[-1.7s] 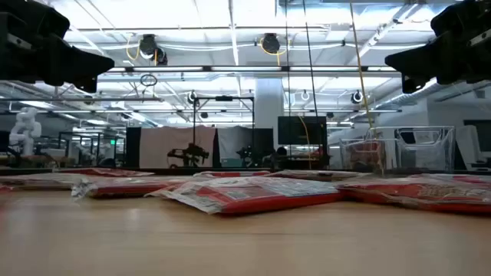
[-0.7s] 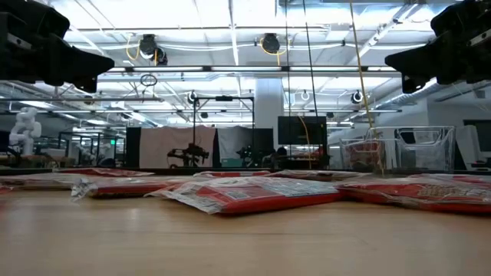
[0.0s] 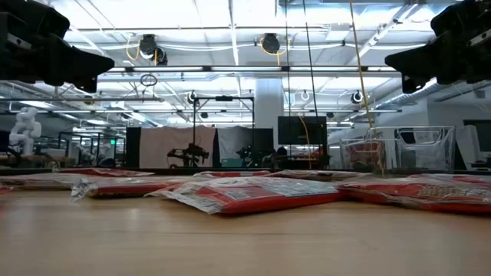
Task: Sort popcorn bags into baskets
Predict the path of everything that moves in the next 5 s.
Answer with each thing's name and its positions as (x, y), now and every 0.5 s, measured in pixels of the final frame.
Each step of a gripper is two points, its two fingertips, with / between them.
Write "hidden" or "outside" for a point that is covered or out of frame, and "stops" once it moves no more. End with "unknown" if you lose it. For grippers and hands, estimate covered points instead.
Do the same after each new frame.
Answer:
robot's left gripper: (113, 65)/(111, 63) (113, 65)/(111, 63) (113, 65)/(111, 63) (114, 62)/(112, 61) (114, 58)/(112, 57) (115, 31)/(113, 29) outside (169, 27)/(169, 26) (191, 73)/(191, 73) (198, 116)/(201, 115) (204, 156)/(208, 164)
robot's right gripper: (389, 72)/(389, 72) (389, 72)/(389, 72) (389, 72)/(389, 72) (389, 72)/(389, 72) (389, 72)/(389, 72) (389, 72)/(389, 72) (385, 74)/(385, 74) (378, 68)/(378, 68) (356, 17)/(356, 17) (327, 64)/(327, 64) (318, 83)/(318, 83)

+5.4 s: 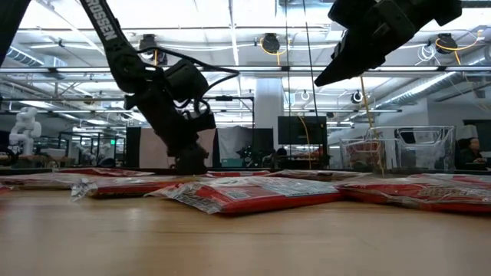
red popcorn bag in clear wrapper: (234, 176) (237, 174) (242, 157) (241, 156) (241, 176) stops
robot's left gripper: (201, 170)/(206, 179) (205, 179)/(205, 179) (217, 138)/(217, 138) (220, 132)/(220, 132) (224, 127)/(224, 127) (206, 147)/(208, 147) (202, 172)/(207, 176) (205, 182)/(208, 184) (208, 181)/(210, 182) (211, 122)/(213, 122) (211, 135)/(216, 142)
robot's right gripper: (317, 82)/(317, 82) (307, 68)/(307, 68) (283, 99)/(284, 99) (247, 126)/(258, 118) (245, 161)/(253, 149) (259, 156)/(264, 147) (279, 172)/(276, 159) (283, 173)/(285, 164) (281, 181)/(282, 179) (273, 156)/(273, 156) (281, 153)/(282, 152)

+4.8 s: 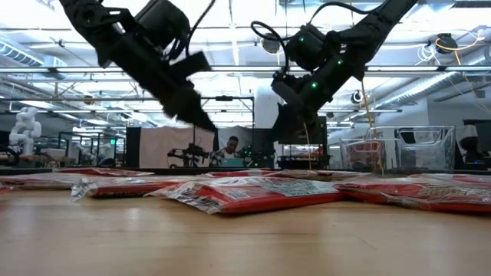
robot's left gripper: (214, 127)/(217, 131) (208, 160)/(211, 164) (213, 185)/(214, 187) (212, 187)/(213, 188) (214, 180)/(214, 181) (229, 124)/(231, 131) (237, 148)/(239, 160) (230, 148)/(232, 152) (222, 167)/(223, 167) (224, 161)/(224, 161) (225, 178)/(225, 179)
robot's right gripper: (271, 142)/(271, 142) (289, 155)/(288, 149) (295, 175)/(287, 165) (288, 182)/(281, 172) (284, 174)/(284, 174) (281, 146)/(281, 146) (280, 143)/(280, 143) (307, 167)/(304, 163) (299, 180)/(292, 170) (299, 179)/(292, 169) (296, 181)/(283, 166)

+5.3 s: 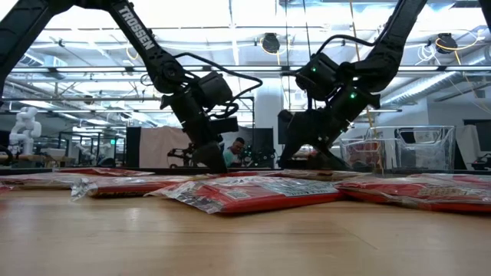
red popcorn bag in clear wrapper: (255, 175) (257, 164) (259, 153) (254, 150) (251, 139) (250, 118) (265, 94) (281, 59) (293, 46) (301, 51) (316, 59)
robot's left gripper: (225, 179)/(225, 180) (219, 159)/(219, 160) (240, 118)/(238, 124) (243, 131)/(240, 139) (245, 142)/(245, 142) (244, 110)/(244, 110) (261, 84)/(262, 83) (275, 42)/(275, 40) (287, 47)/(288, 46) (293, 43)/(294, 41) (283, 57)/(291, 40)
robot's right gripper: (289, 178)/(280, 167) (278, 167)/(277, 167) (273, 136)/(273, 136) (270, 131)/(270, 131) (268, 118)/(268, 118) (290, 89)/(294, 90) (297, 86)/(302, 89) (325, 57)/(327, 62) (320, 23)/(319, 37) (314, 20)/(313, 24) (327, 44)/(327, 46)

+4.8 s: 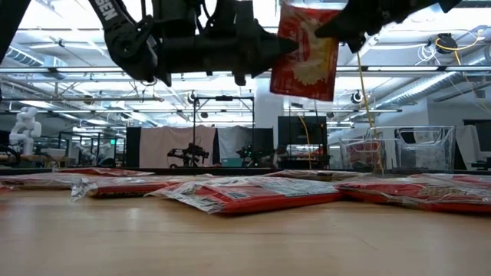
red popcorn bag in clear wrapper: (305, 54) (332, 66) (353, 84) (366, 105) (380, 125) (389, 144) (392, 160) (394, 176) stops
robot's left gripper: (292, 53)/(297, 44) (269, 79)/(276, 66) (273, 74)/(278, 64) (273, 75)/(277, 66) (273, 75)/(277, 65) (273, 75)/(277, 66) (273, 75)/(277, 66) (273, 75)/(277, 66) (272, 76)/(277, 67) (264, 91)/(270, 83) (260, 93)/(266, 85)
robot's right gripper: (318, 38)/(318, 41) (339, 47)/(339, 48) (355, 71)/(355, 71) (372, 91)/(373, 91) (378, 114)/(378, 114) (381, 122)/(382, 122) (379, 121)/(385, 121) (364, 109)/(370, 109) (332, 74)/(335, 79) (331, 95)/(331, 101) (339, 139)/(343, 145)

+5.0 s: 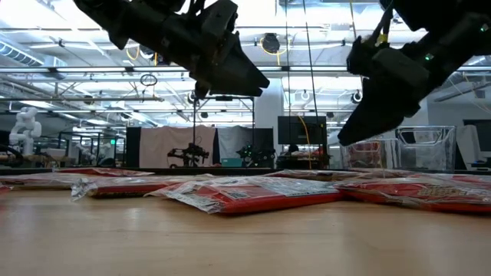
red popcorn bag in clear wrapper: (394, 176) (394, 176) (394, 176) (394, 176) (395, 176) (402, 177) (413, 177) (422, 177) stops
red and yellow popcorn bag: (317, 176) (317, 176) (317, 176) (320, 176) (321, 175) (320, 174) (317, 171) (313, 169) (292, 137) (294, 57) (306, 11)
robot's left gripper: (260, 93)/(266, 85) (259, 127)/(267, 124) (261, 161)/(269, 161) (259, 178)/(263, 178) (260, 179)/(262, 179) (261, 179)/(263, 179) (263, 177)/(265, 177) (269, 165)/(271, 165) (258, 72)/(261, 70) (258, 40)/(261, 37) (266, 1)/outside
robot's right gripper: (339, 139)/(343, 145) (339, 154)/(346, 160) (331, 144)/(339, 157) (340, 152)/(338, 156) (337, 141)/(343, 161) (332, 150)/(350, 178) (306, 160)/(323, 184) (305, 168)/(307, 171) (297, 129)/(298, 130) (305, 54)/(305, 54) (318, 14)/(318, 14)

